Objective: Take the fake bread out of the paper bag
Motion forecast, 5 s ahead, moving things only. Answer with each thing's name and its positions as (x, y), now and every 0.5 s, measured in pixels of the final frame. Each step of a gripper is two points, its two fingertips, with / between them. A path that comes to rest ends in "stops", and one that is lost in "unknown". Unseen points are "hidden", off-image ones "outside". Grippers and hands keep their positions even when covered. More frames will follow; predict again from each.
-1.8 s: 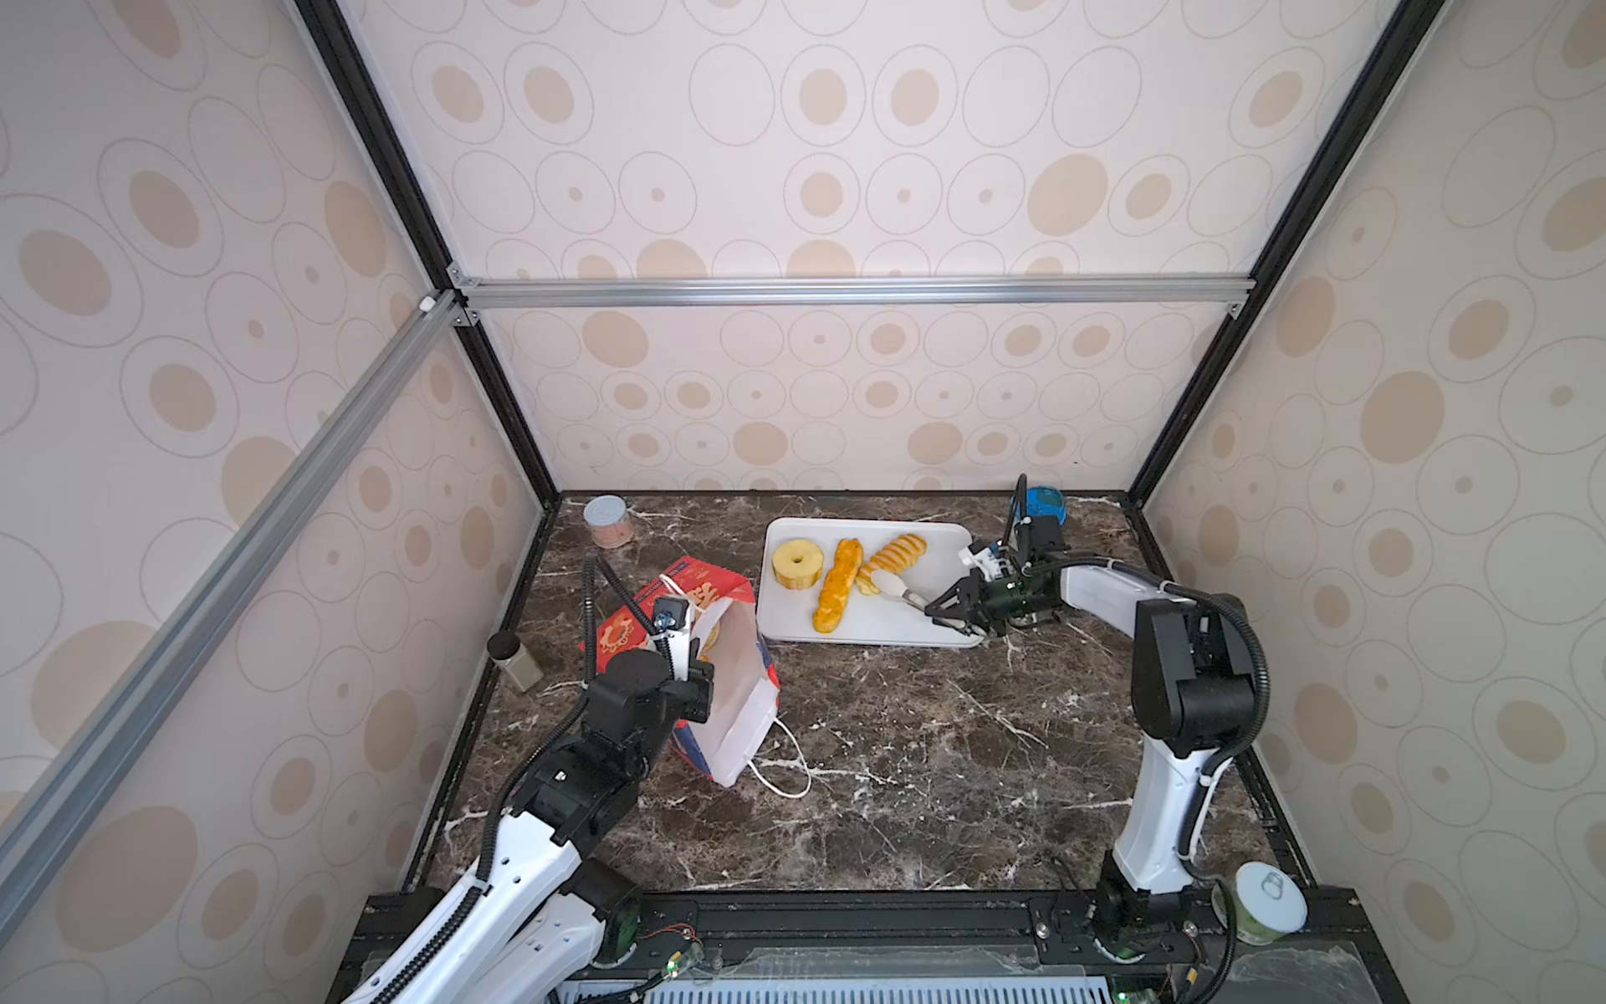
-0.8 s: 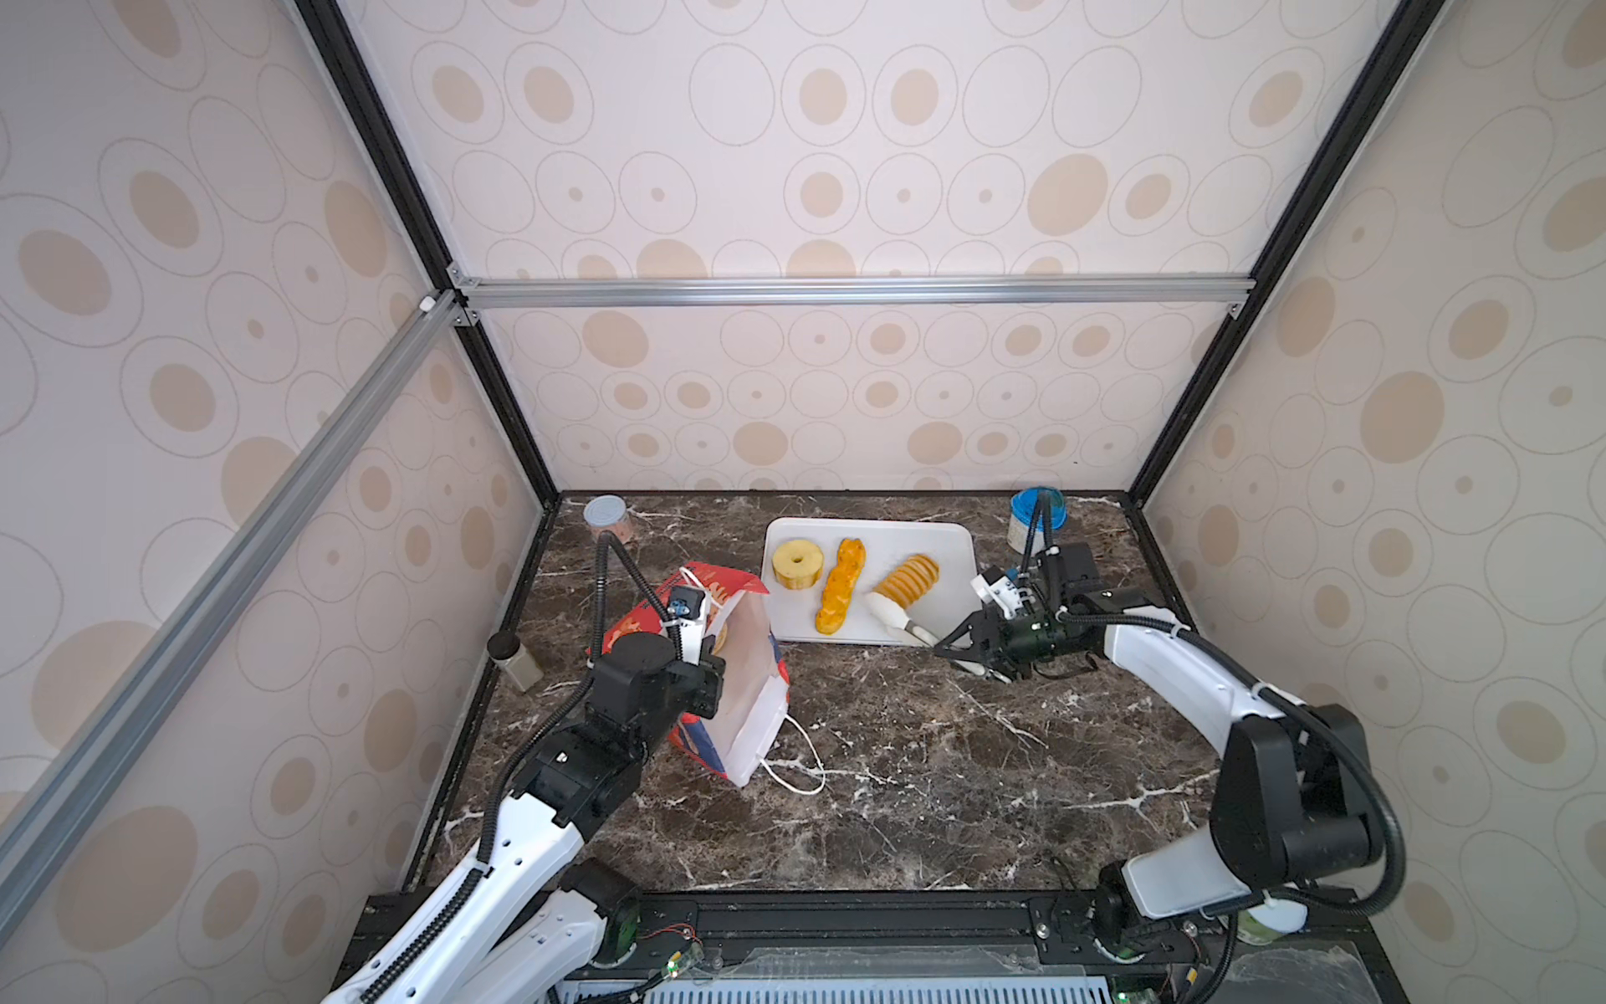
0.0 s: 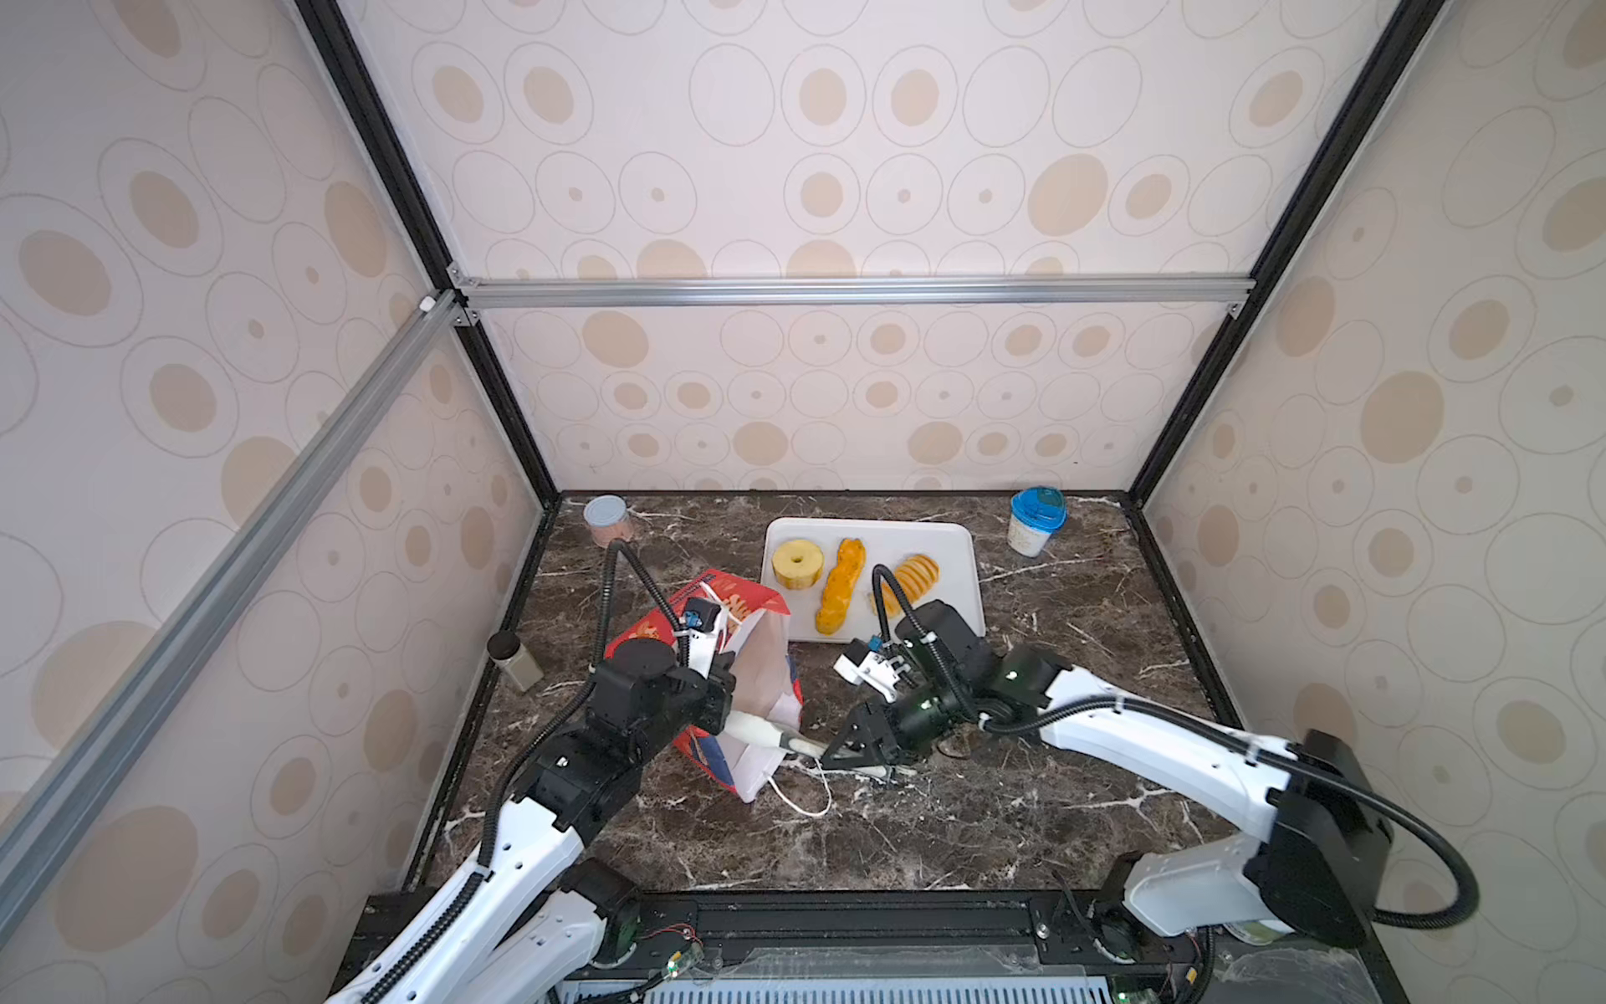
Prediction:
red paper bag: (713, 668) (710, 670) (706, 670) (699, 673) (704, 681) (701, 671) (688, 656) (669, 643) (661, 641) (670, 648) (675, 653)
white-tipped metal tongs: (803, 745) (776, 717) (760, 708) (746, 704) (777, 724) (812, 720) (831, 693) (887, 636) (955, 601) (1006, 615) (1000, 614)
oval orange bread roll: hidden hidden hidden hidden hidden (740, 722) (754, 687) (812, 611) (888, 564) (951, 580) (946, 577)
robot's left gripper: (731, 655)/(733, 656) (741, 666)/(743, 667) (740, 670)/(742, 671) (739, 676)/(741, 677) (733, 673)/(735, 674) (728, 666)/(730, 667) (716, 639)/(718, 639) (682, 613)/(684, 613) (682, 618)/(684, 618) (694, 625)/(696, 625) (694, 625)/(697, 625)
robot's right gripper: (819, 763)/(834, 764) (766, 720)/(784, 724) (766, 724)/(787, 727) (749, 722)/(763, 724) (782, 739)/(793, 738) (815, 745)/(826, 742) (828, 727)/(838, 725) (905, 655)/(912, 657) (980, 596)/(985, 603) (1006, 622)/(1010, 631) (996, 622)/(999, 632)

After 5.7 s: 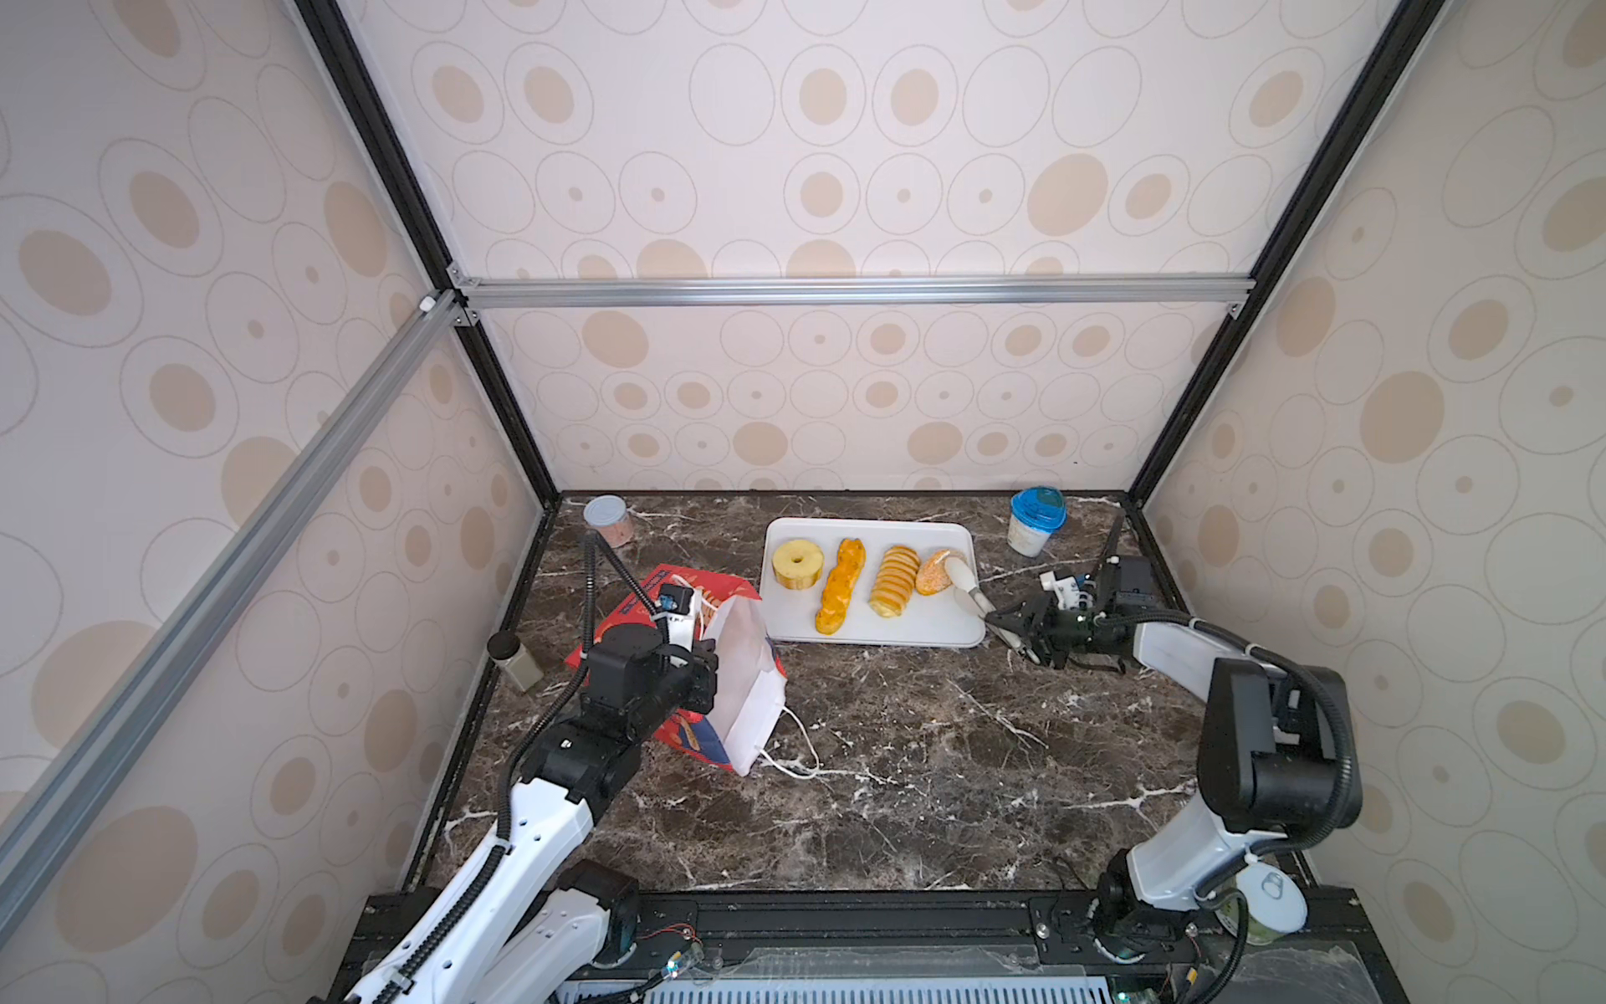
red paper bag: (683, 660) (708, 671) (720, 673) (732, 676) (738, 674) (735, 669) (733, 668) (730, 668) (735, 683) (728, 668) (699, 652)
white-tipped metal tongs: (991, 612) (971, 651) (906, 709) (842, 726) (792, 717) (769, 693) (765, 690) (748, 685) (788, 705) (841, 750) (853, 732)
robot's left gripper: (711, 643)/(713, 644) (722, 654)/(724, 655) (734, 662)/(736, 663) (749, 672)/(751, 673) (757, 674)/(759, 675) (762, 674)/(764, 675) (768, 678)/(770, 679) (775, 685)/(777, 686) (771, 690)/(773, 691) (757, 673)/(759, 674) (731, 645)/(733, 645)
robot's right gripper: (990, 617)/(998, 633) (971, 653)/(981, 667) (907, 762)/(916, 768) (806, 769)/(822, 772) (794, 720)/(813, 726) (771, 697)/(791, 702) (769, 702)/(790, 707) (756, 702)/(771, 706) (787, 717)/(796, 719) (836, 764)/(845, 765) (854, 751)/(863, 750)

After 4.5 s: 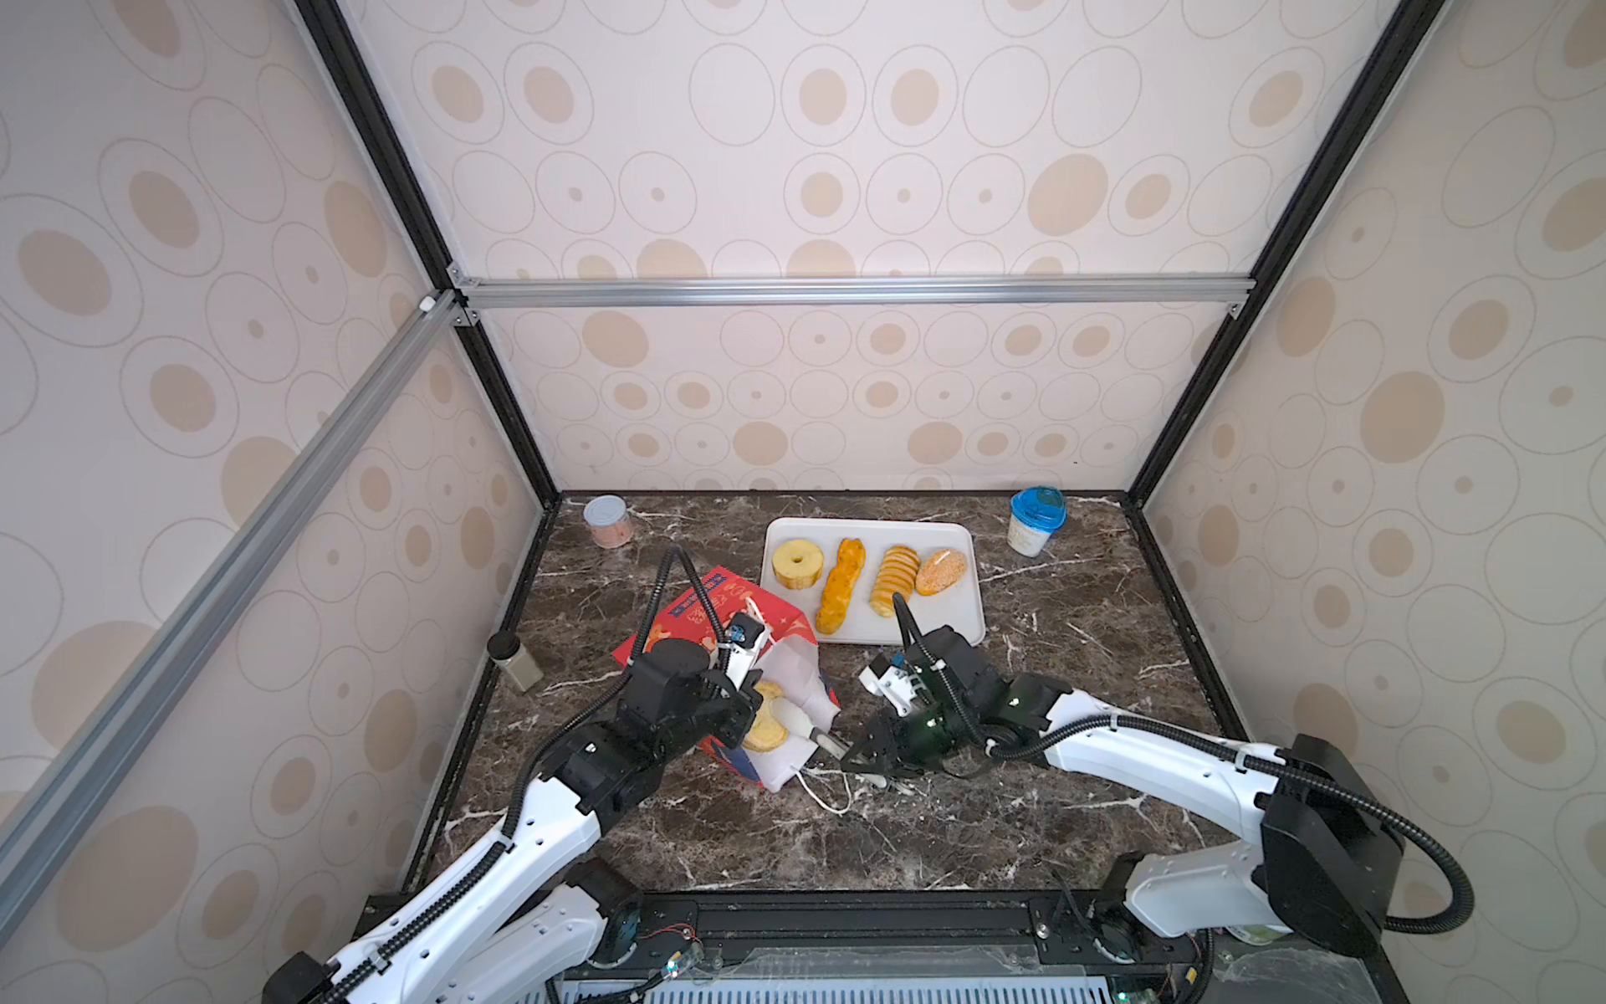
red paper bag: (728, 668) (699, 652) (691, 636) (697, 636) (728, 659) (755, 678) (784, 683) (755, 665) (736, 623) (730, 655) (726, 661)
white-tipped metal tongs: (841, 750) (853, 732) (961, 679) (996, 656) (1000, 638) (980, 630) (951, 628) (931, 653) (881, 679) (815, 729) (796, 731)
round pale bun: (763, 718) (774, 699) (899, 633) (941, 615) stops
yellow twisted bread: hidden hidden hidden hidden hidden hidden (740, 695) (730, 690) (683, 633) hidden hidden
robot's left gripper: (757, 673)/(759, 674) (731, 645)/(733, 645) (694, 609)/(696, 610) (707, 635)/(709, 636) (745, 664)/(746, 665) (747, 675)/(749, 676) (740, 656)/(741, 658) (704, 628)/(706, 630) (690, 623)/(692, 624) (715, 652)/(717, 653) (739, 668)/(741, 670)
robot's right gripper: (836, 764)/(845, 765) (854, 751)/(863, 750) (966, 662)/(973, 667) (990, 663)/(996, 671) (991, 647)/(1006, 662) (998, 649)/(1014, 662) (958, 644)/(974, 651) (940, 681)/(952, 678) (910, 715)/(919, 705) (840, 764)/(856, 756) (800, 745)/(816, 736)

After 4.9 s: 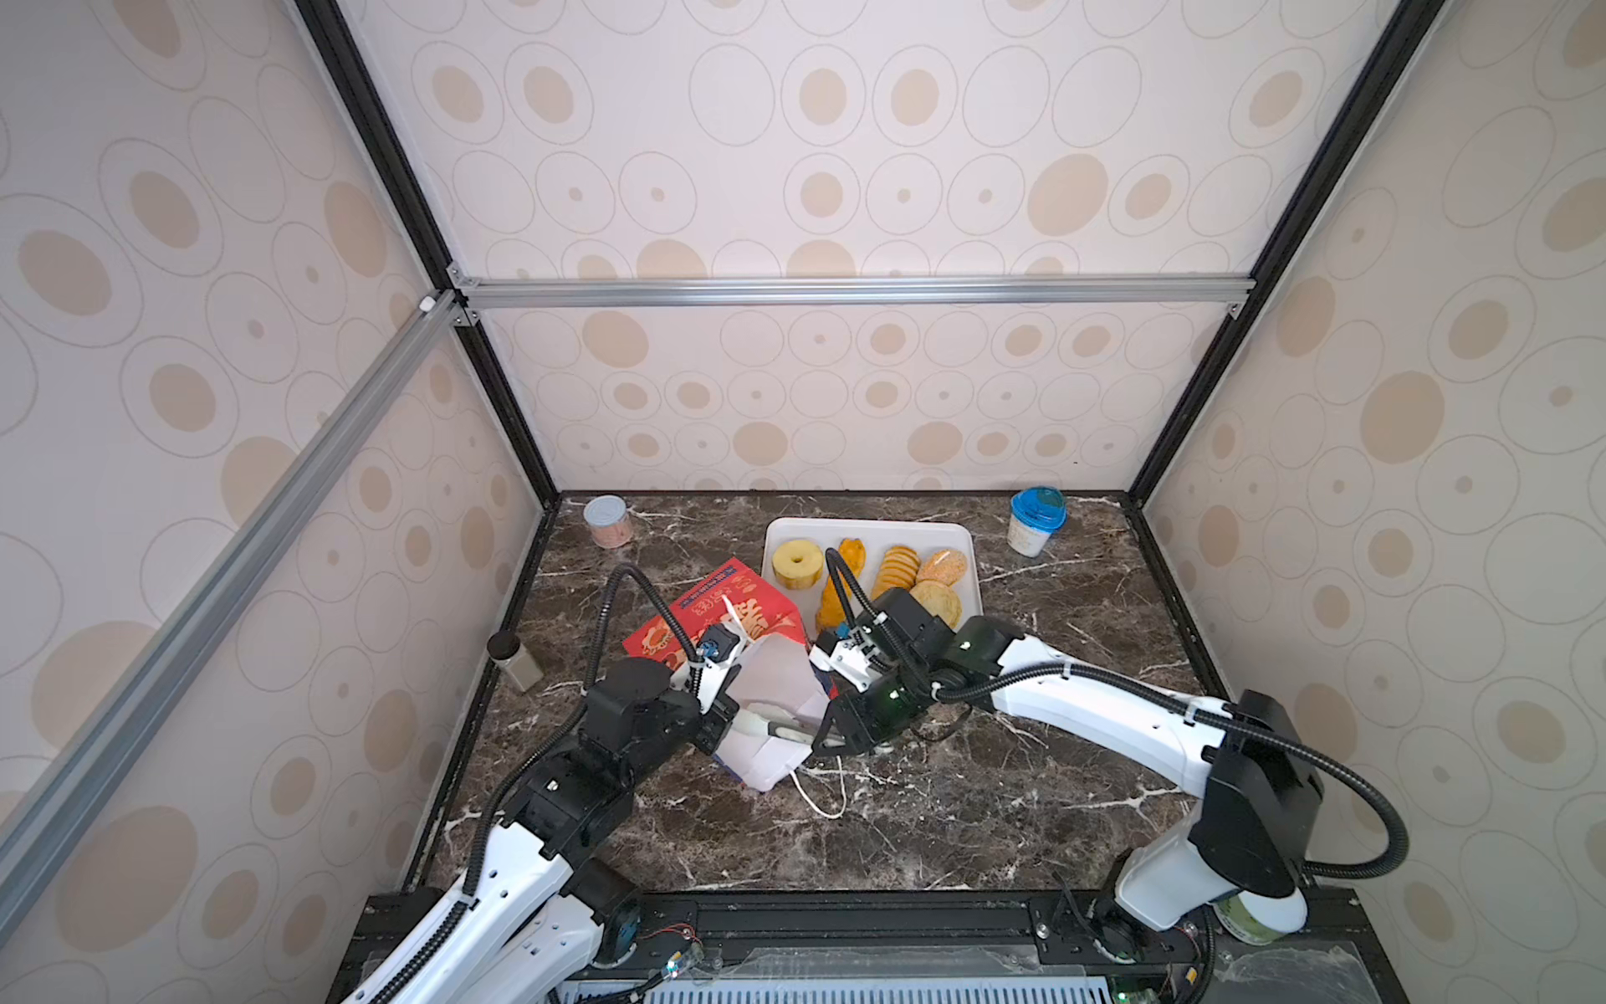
white-tipped metal tongs: (806, 738) (760, 708) (751, 712) (758, 717) (795, 723) (785, 734) (799, 739) (835, 734) (847, 725) (820, 703) (791, 684)
robot's left gripper: (735, 667)/(737, 668) (749, 669)/(751, 670) (746, 661)/(748, 663) (743, 660)/(744, 661) (756, 635)/(758, 637) (799, 632)/(801, 633) (803, 621)/(804, 623) (781, 636)/(783, 638) (770, 671)/(771, 673) (777, 678)/(779, 680) (774, 685)/(776, 687)
robot's right gripper: (807, 749)/(823, 741) (766, 724)/(783, 712) (748, 731)/(762, 721) (762, 739)/(769, 733) (796, 741)/(803, 735) (782, 750)/(789, 745) (786, 756)/(792, 752) (844, 753)/(852, 747) (855, 741)/(866, 734) (818, 716)/(835, 711) (795, 699)/(812, 695)

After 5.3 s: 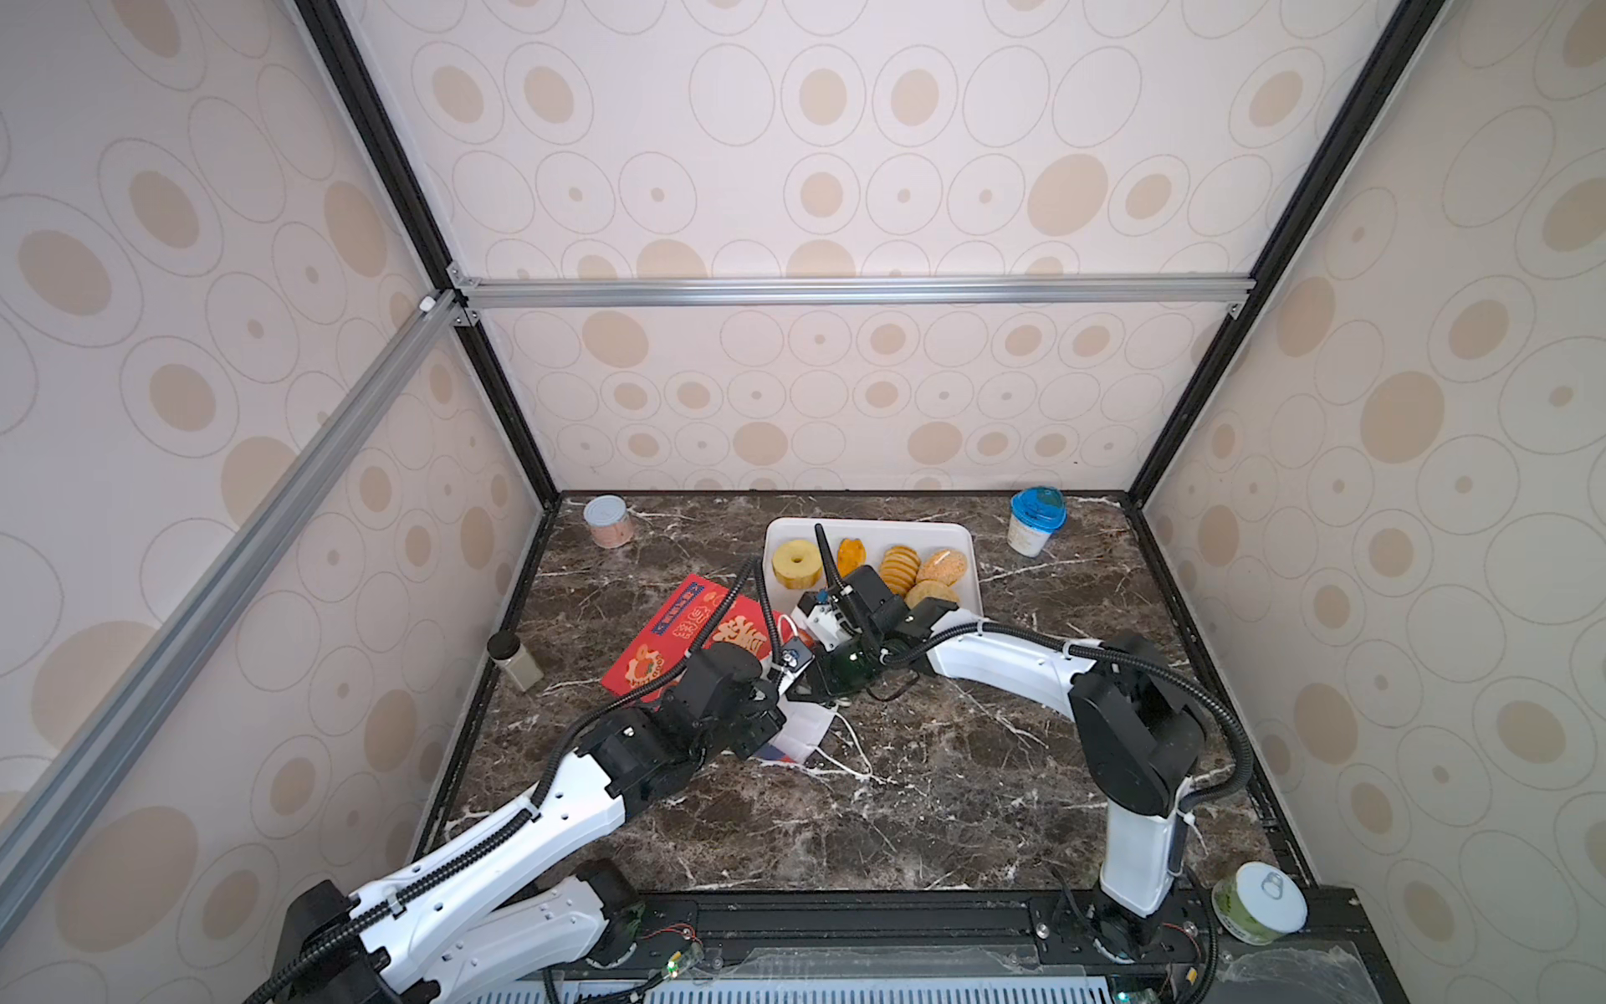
red paper bag: (718, 663) (728, 670) (725, 668) (696, 652) (660, 627) (658, 617) (649, 629) (643, 638) (654, 609) (682, 526) (713, 505)
white-tipped metal tongs: (778, 678) (798, 690) (831, 718) (847, 717) (895, 663) (905, 626) (876, 630) (856, 628) (876, 613) (908, 605) (936, 594)
yellow twisted bread: hidden hidden hidden (756, 688) (800, 613) (836, 585) (812, 588) (793, 590) stops
robot's left gripper: (771, 686)/(773, 687) (758, 683)/(759, 685) (755, 669)/(757, 670) (725, 640)/(727, 641) (687, 605)/(690, 606) (661, 596)/(664, 596) (651, 619)/(653, 619) (650, 623)/(653, 624) (658, 604)/(660, 605) (662, 484)/(665, 484) (672, 466)/(673, 465)
robot's right gripper: (781, 692)/(794, 689) (798, 706)/(806, 704) (832, 733)/(840, 730) (847, 737)/(855, 733) (910, 685)/(917, 684) (901, 635)/(909, 637) (858, 640)/(865, 642) (856, 641)/(869, 643) (874, 632)/(889, 632) (906, 615)/(922, 616) (936, 607)/(952, 610)

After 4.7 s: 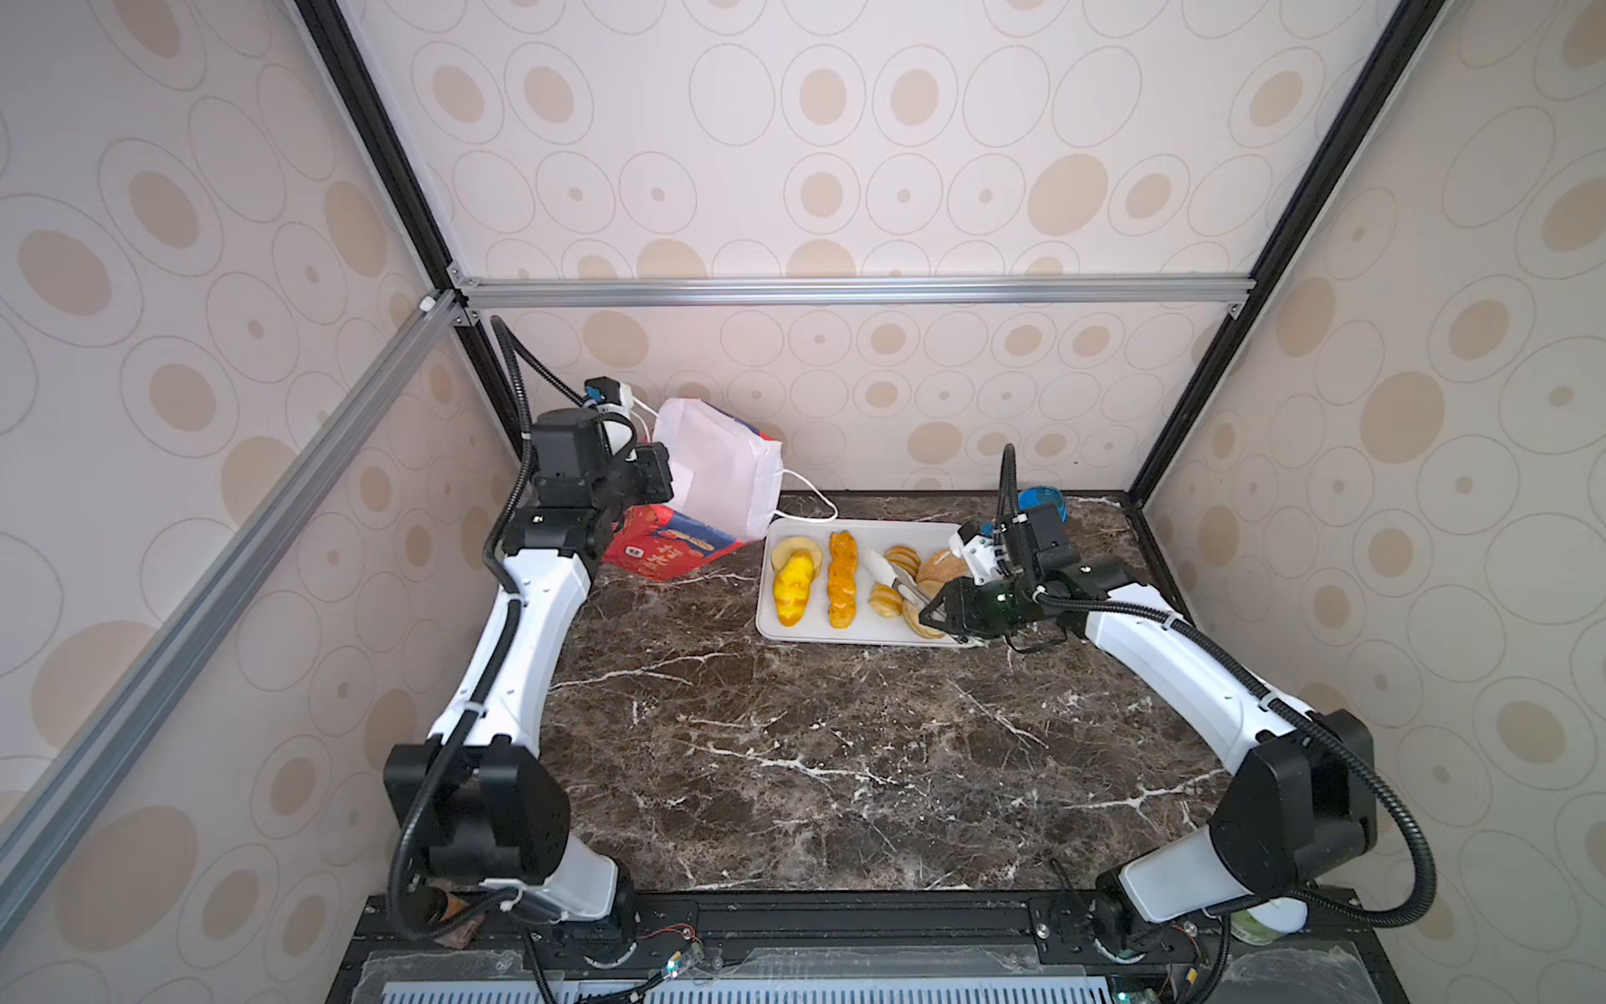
white-tipped metal tongs: (921, 602) (938, 592) (948, 586) (968, 570) (1035, 598) (1040, 636) (1016, 635) stops
robot's left gripper: (661, 453)/(663, 453) (677, 467)/(678, 466) (664, 456)/(681, 444) (620, 457)/(669, 438) (591, 546)/(650, 527) (595, 601)/(655, 583) (599, 598)/(659, 582) (582, 606)/(647, 586) (572, 645)/(639, 629) (586, 641)/(651, 630) (588, 632)/(654, 620)
robot's right gripper: (919, 614)/(935, 616) (937, 607)/(953, 610) (949, 601)/(966, 605) (960, 588)/(977, 592) (1030, 602)/(1050, 606) (1038, 672)/(1054, 675) (1015, 663)/(1053, 671) (1024, 643)/(1086, 657) (1048, 620)/(1118, 623) (1031, 644)/(1094, 648) (1026, 620)/(1087, 623)

